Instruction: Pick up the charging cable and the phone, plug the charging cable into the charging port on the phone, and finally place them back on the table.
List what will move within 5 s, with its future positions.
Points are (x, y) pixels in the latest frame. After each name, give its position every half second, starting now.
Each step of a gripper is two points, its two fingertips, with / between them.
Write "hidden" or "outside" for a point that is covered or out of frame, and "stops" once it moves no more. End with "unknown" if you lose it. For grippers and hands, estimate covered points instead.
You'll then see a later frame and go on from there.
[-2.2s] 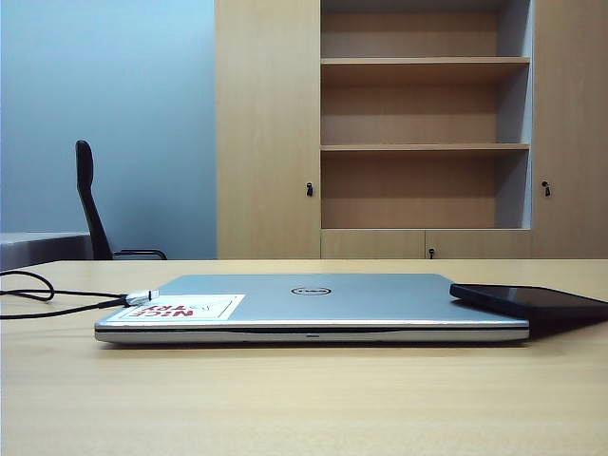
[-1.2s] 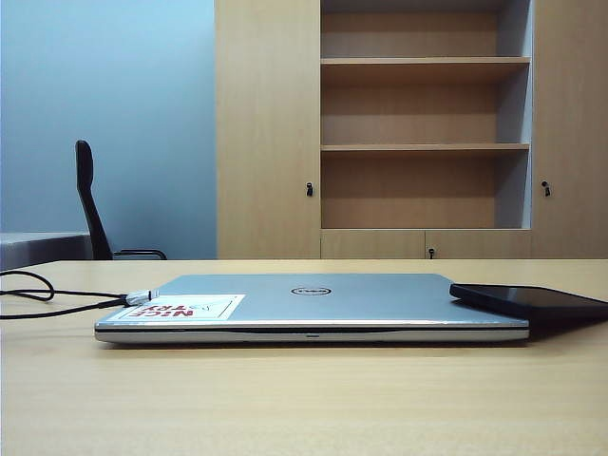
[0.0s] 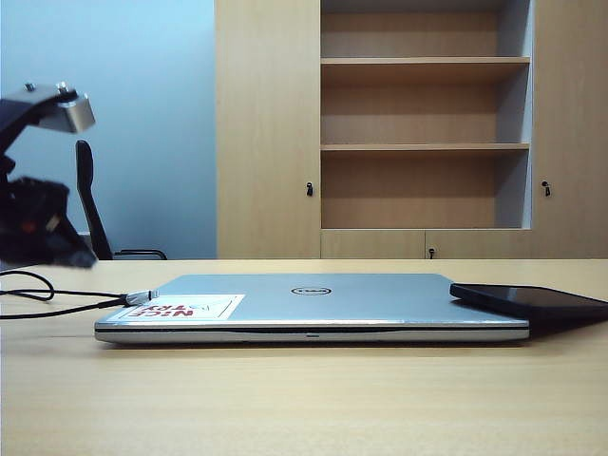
black charging cable with silver plug: (71, 300) (71, 300) (71, 300) (71, 300) (77, 305) (75, 280) (75, 259) (87, 262) (101, 266) stops
robot's left gripper: (59, 247)/(95, 264) (59, 256)/(94, 295) (66, 273)/(99, 316) (81, 286)/(115, 329) (113, 313)/(118, 316) (128, 291)/(131, 293) (120, 239)/(125, 239) (156, 250)/(160, 250) (188, 251)/(192, 251) stops
robot's right gripper: outside outside outside outside outside outside outside (575, 58)/(575, 58) (570, 170)/(570, 171) (545, 204)/(596, 249) (540, 247)/outside

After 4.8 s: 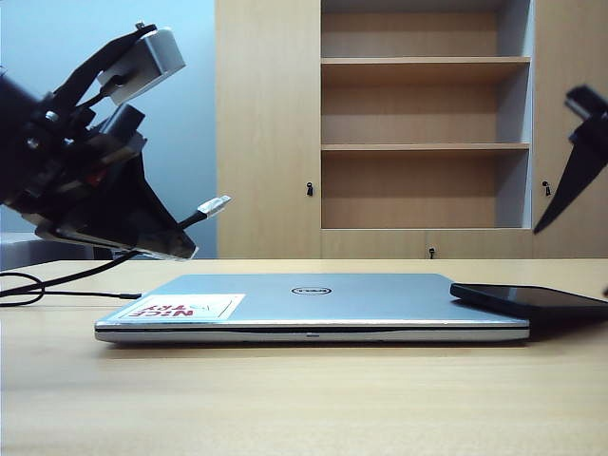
black charging cable with silver plug: (103, 266) (103, 266) (103, 266) (103, 266) (104, 265) (104, 265) (106, 266) (119, 269) stops
black smartphone: (532, 301) (532, 301) (529, 300) (520, 298) (519, 297) (501, 268) (511, 233) (524, 177) (582, 226) (591, 280) (587, 301)
robot's left gripper: (188, 251)/(192, 251) (188, 251)/(192, 251) (188, 251)/(192, 250) (188, 250)/(192, 250) (189, 248)/(193, 248) (189, 248)/(193, 248) (196, 248)/(200, 248) (218, 248)/(222, 247) stops
robot's right gripper: (543, 237)/outside (531, 264)/outside (508, 269)/(572, 341) (498, 270)/(555, 340) (519, 295)/(556, 338) (524, 275)/(529, 281) (526, 210)/(531, 214) (524, 140)/(529, 144) outside outside outside

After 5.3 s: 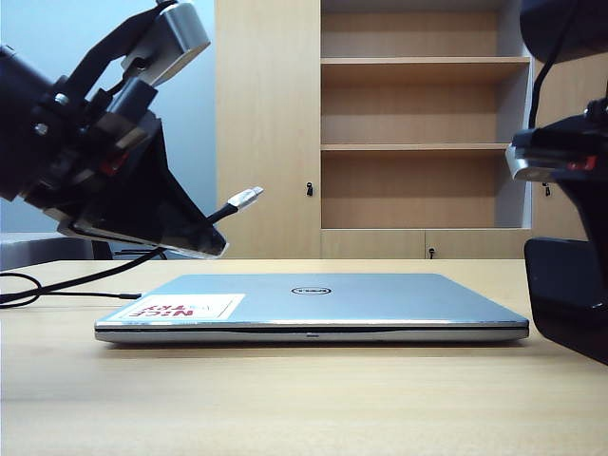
black charging cable with silver plug: (120, 269) (120, 269) (132, 281) (152, 301) (155, 329) (158, 332) (160, 332) (165, 353) (163, 370) (163, 355) (160, 330)
black smartphone: (579, 301) (579, 302) (520, 261) (419, 193) (376, 199) (354, 201) (343, 213) (342, 217) (344, 212) (341, 203) (344, 214)
robot's left gripper: (218, 247)/(222, 246) (218, 247)/(222, 246) (232, 253)/(236, 253) (262, 285)/(267, 282) (281, 305)/(288, 300) (303, 301)/(310, 294) (307, 298)/(314, 292) (325, 305)/(332, 299) (300, 341)/(307, 337) (311, 314)/(317, 309) (297, 310)/(303, 305)
robot's right gripper: outside outside (541, 275)/(547, 277) (383, 209)/(386, 213) (363, 197)/(366, 202) (335, 188)/(337, 193) (333, 214)/(335, 219) (332, 212)/(334, 217) (333, 210)/(336, 215) (329, 201)/(331, 206) (329, 214)/(331, 219)

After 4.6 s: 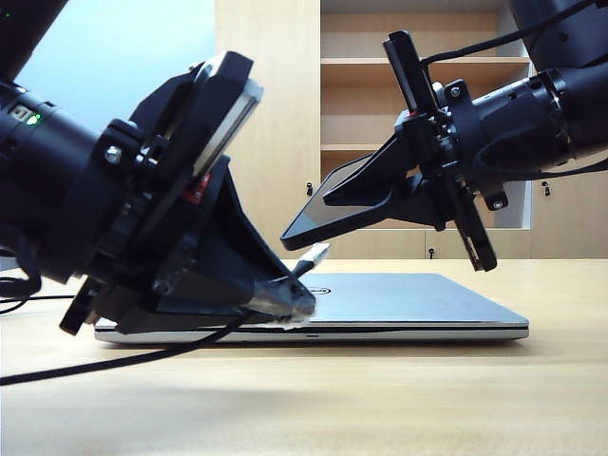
black charging cable with silver plug: (163, 351) (160, 328) (160, 323) (160, 321) (160, 322) (160, 323) (160, 324) (160, 325) (160, 326) (161, 336) (162, 349)
black smartphone: (340, 200) (342, 212) (338, 205) (336, 205) (340, 211) (342, 207) (338, 207) (336, 207) (337, 207) (330, 205) (323, 205)
robot's left gripper: (308, 313)/(314, 308) (299, 304)/(305, 299) (300, 301)/(306, 297) (304, 292)/(310, 287) (304, 293)/(310, 288) (304, 293)/(310, 288) (304, 293)/(310, 288) (304, 293)/(310, 288) (304, 294)/(310, 289) (304, 299)/(310, 294) (304, 300)/(310, 295)
robot's right gripper: (327, 199)/(329, 204) (331, 210)/(333, 215) (328, 199)/(330, 204) (331, 203)/(333, 208) (334, 219)/(336, 224) (337, 205)/(339, 210) (331, 204)/(333, 209) (330, 203)/(332, 208) (329, 205)/(331, 210) (319, 204)/(321, 209) (312, 202)/(314, 207)

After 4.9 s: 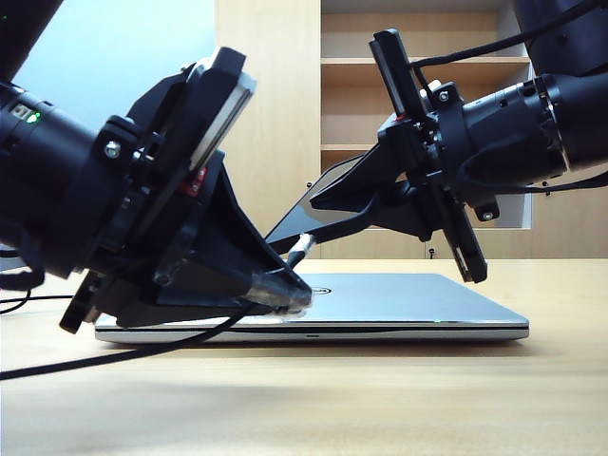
black charging cable with silver plug: (161, 347) (173, 359) (219, 333) (275, 340) (301, 352) (303, 363) (304, 364) (295, 367) stops
black smartphone: (323, 204) (339, 204) (421, 187) (511, 176) (545, 211) (545, 265) (559, 288) (563, 309) stops
robot's left gripper: (304, 300)/(310, 295) (281, 308)/(344, 254) (315, 184)/(324, 174) (237, 160)/(241, 157) (209, 142)/(213, 140) (209, 142)/(213, 140) (209, 142)/(213, 140) (208, 142)/(212, 140) (172, 61)/(175, 59) (116, 86)/(120, 83) (53, 97)/(56, 95)
robot's right gripper: (312, 202)/(314, 207) (323, 207)/(325, 211) (404, 196)/(407, 200) (511, 172)/(514, 175) (526, 230)/(530, 233) (526, 289)/(529, 292) (534, 297)/(581, 323) (574, 232)/outside (570, 56)/(570, 56) (594, 23)/(594, 23) outside

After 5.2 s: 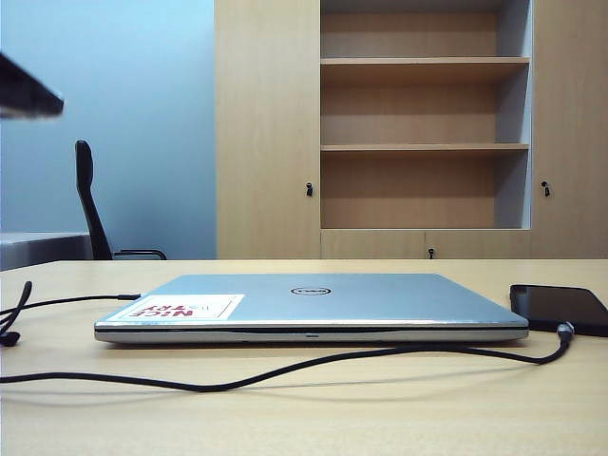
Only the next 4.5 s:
robot's left gripper: (54, 105)/(57, 103) (59, 132)/(62, 130) outside outside stops

